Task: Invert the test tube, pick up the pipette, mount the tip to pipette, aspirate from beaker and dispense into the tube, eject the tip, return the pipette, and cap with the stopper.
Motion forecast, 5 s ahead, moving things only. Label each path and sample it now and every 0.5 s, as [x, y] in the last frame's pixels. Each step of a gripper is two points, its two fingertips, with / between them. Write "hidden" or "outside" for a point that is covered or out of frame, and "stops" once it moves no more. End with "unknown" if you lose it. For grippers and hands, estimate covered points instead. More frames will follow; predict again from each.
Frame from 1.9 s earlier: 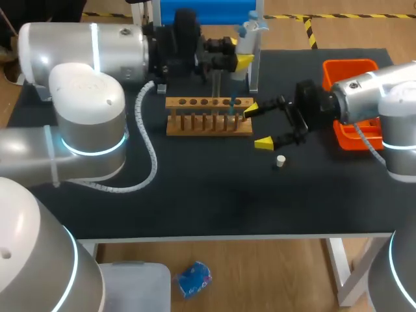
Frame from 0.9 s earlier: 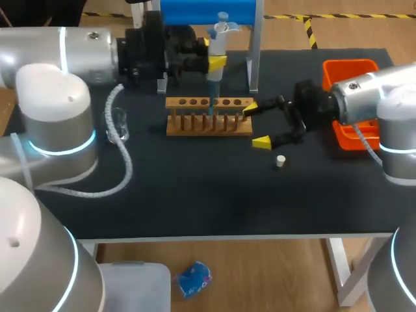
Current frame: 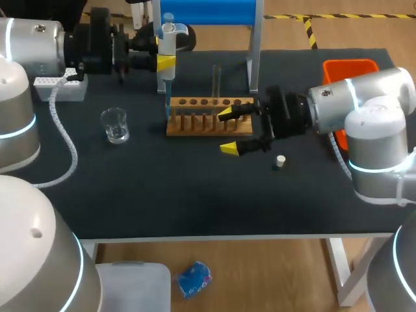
white pipette with blue tip: [167, 60] [151, 53] [123, 54] [115, 56] [112, 55] [108, 58] [106, 65] [106, 70] [105, 75] [105, 80] [105, 84]
robot's left gripper: [175, 49]/[175, 57] [158, 43]/[159, 51] [127, 44]/[127, 52] [121, 44]/[122, 52] [117, 43]/[118, 51] [113, 46]/[113, 54] [111, 55]/[112, 62] [109, 58]/[110, 65] [108, 62]/[109, 69] [108, 68]/[109, 75] [109, 72]/[110, 79]
robot's right gripper: [218, 148]/[215, 121] [200, 157]/[201, 130] [180, 160]/[184, 135] [160, 164]/[165, 140] [153, 164]/[158, 140] stops

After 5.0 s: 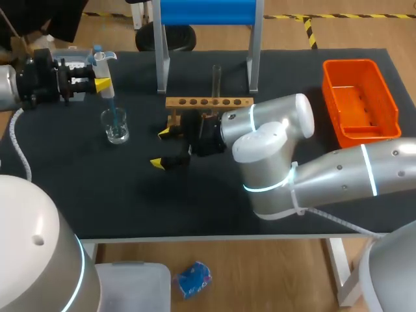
robot's right gripper: [150, 163]/[157, 139] [150, 163]/[157, 139] [150, 163]/[157, 139] [149, 165]/[155, 140] [153, 160]/[157, 134] [165, 118]/[167, 92] [165, 85]/[163, 58] [150, 76]/[145, 52] [148, 70]/[143, 53] [125, 48]/[125, 48] [102, 44]/[102, 44]

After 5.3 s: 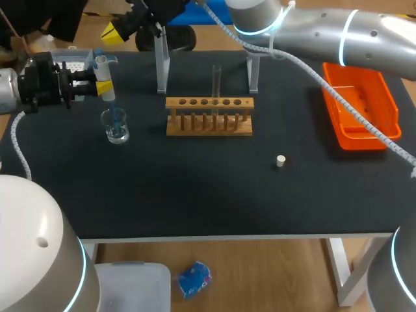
robot's right gripper: [102, 43]/[101, 43] [96, 45]/[96, 45] [89, 46]/[89, 46] [87, 47]/[87, 47] [85, 48]/[85, 48] [85, 48]/[85, 48] [87, 51]/[87, 51] [87, 52]/[87, 52] [89, 54]/[89, 54] [90, 57]/[90, 57] [90, 60]/[90, 60]

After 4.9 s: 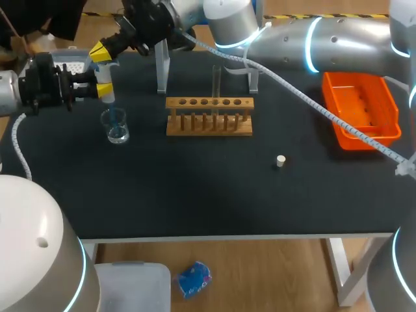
robot's right gripper: [90, 60]/[90, 60] [88, 58]/[88, 58] [86, 50]/[86, 50] [91, 49]/[89, 46] [125, 57]/[113, 38] [154, 66]/[143, 43] [155, 68]/[147, 44] [191, 66]/[188, 43] [225, 73]/[226, 48] [241, 82]/[242, 57] [238, 85]/[237, 62]

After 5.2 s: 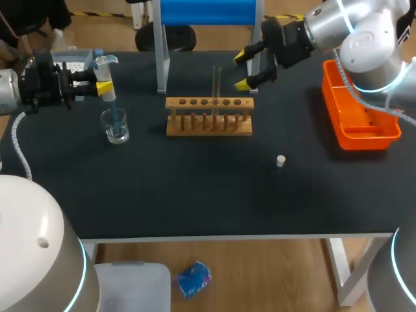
white pipette with blue tip: [107, 87] [107, 87] [106, 85] [104, 80] [102, 76] [104, 59] [113, 19] [160, 4] [203, 0] [209, 0] [211, 0]
robot's left gripper: [110, 76]/[112, 82] [110, 76]/[112, 82] [110, 75]/[112, 82] [108, 66]/[109, 73] [106, 65]/[107, 72] [102, 49]/[103, 56] [110, 3]/[111, 11] outside outside stops

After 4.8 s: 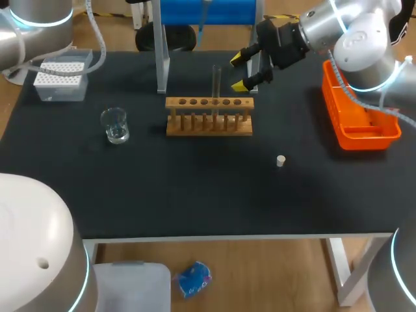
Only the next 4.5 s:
white pipette with blue tip: [209, 0] [214, 1] [219, 1] [221, 2] [220, 4] [218, 5] [218, 4] stops

